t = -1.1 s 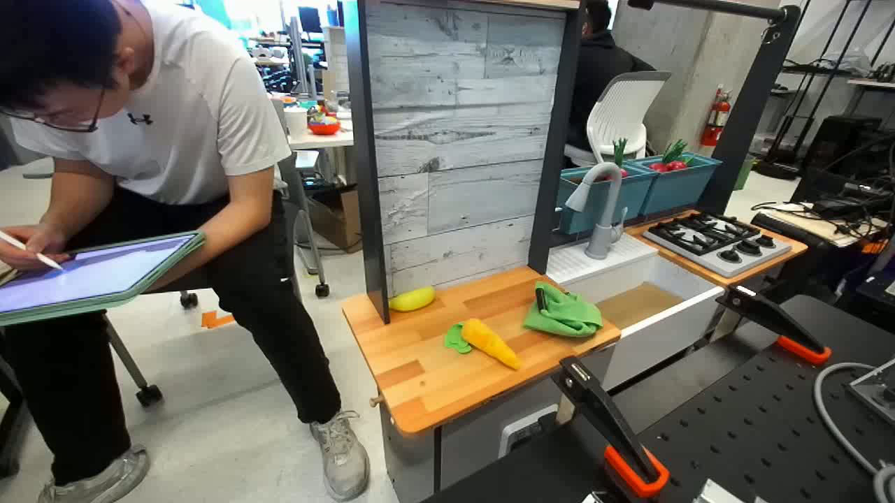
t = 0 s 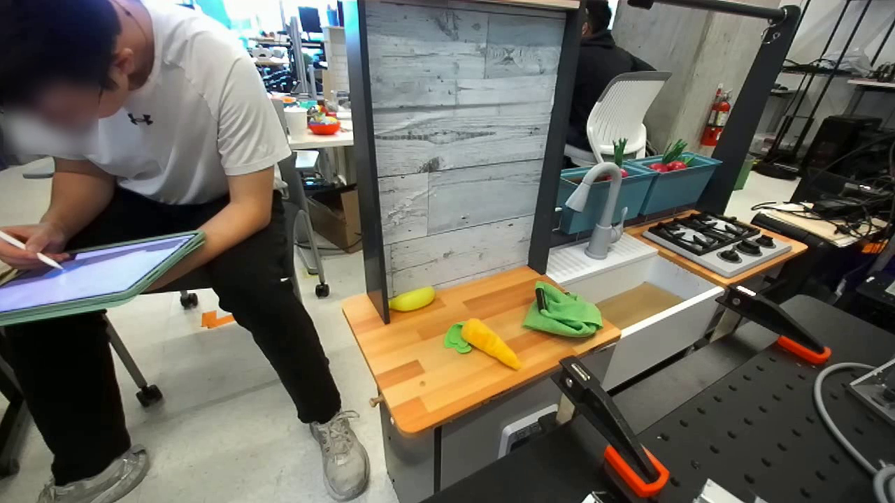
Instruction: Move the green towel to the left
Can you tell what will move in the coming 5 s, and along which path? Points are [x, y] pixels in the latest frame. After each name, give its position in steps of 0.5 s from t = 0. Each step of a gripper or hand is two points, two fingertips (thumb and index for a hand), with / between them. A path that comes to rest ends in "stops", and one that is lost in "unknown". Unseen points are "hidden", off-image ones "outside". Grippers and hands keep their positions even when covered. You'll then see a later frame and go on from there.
green towel: [562, 312] [562, 312] [562, 312] [562, 312] [562, 312] [562, 312] [562, 312] [562, 311] [561, 311] [559, 310] [544, 291]
human hand: [38, 245]/[34, 257] [37, 245]/[34, 257] [36, 245]/[33, 257] [35, 245]/[31, 257] [32, 246]/[28, 258] [13, 242]/[23, 259] [11, 244]/[26, 267] [25, 250]/[35, 276] [29, 247]/[42, 271] [33, 245]/[49, 267] [32, 244]/[41, 263]
gripper: [640, 7]/outside [645, 18]/outside [657, 104]/[612, 100] [678, 181]/[633, 186] [671, 238]/[627, 246] [621, 262]/[578, 268] [592, 279]/[549, 284] [574, 296]/[539, 299] [559, 306]/[549, 307] [552, 299]/[551, 300] [534, 253]/[532, 253]

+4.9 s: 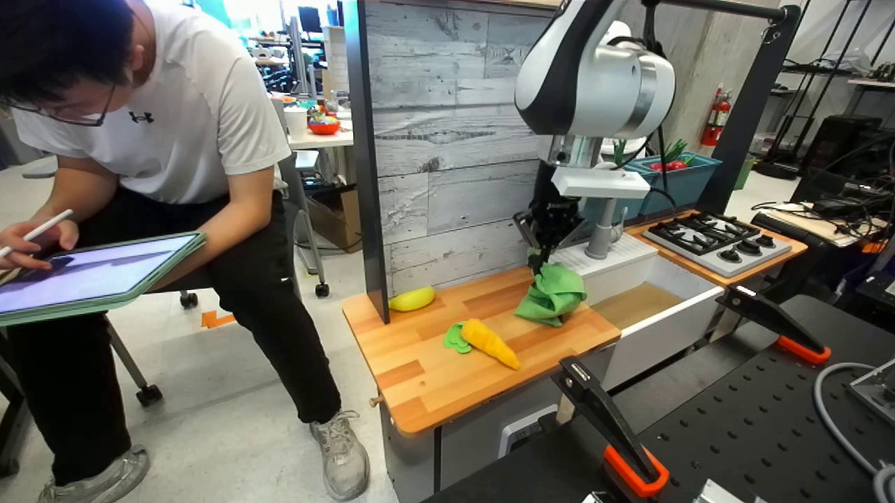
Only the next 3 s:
green towel: [551, 295] [526, 279] [515, 274] [511, 276] [501, 307] stops
human hand: [36, 245]/[50, 265] [19, 241]/[16, 256] [15, 249]/[13, 263] [16, 258]/[20, 274] [15, 258]/[21, 275] [22, 257]/[29, 272] [22, 254]/[29, 270]
gripper: [541, 268]/[540, 268] [507, 226]/[505, 226] [495, 224]/[494, 225] [490, 226]/[488, 226] [502, 232]/[481, 235] [553, 254]/[514, 260] [560, 253]/[521, 258]

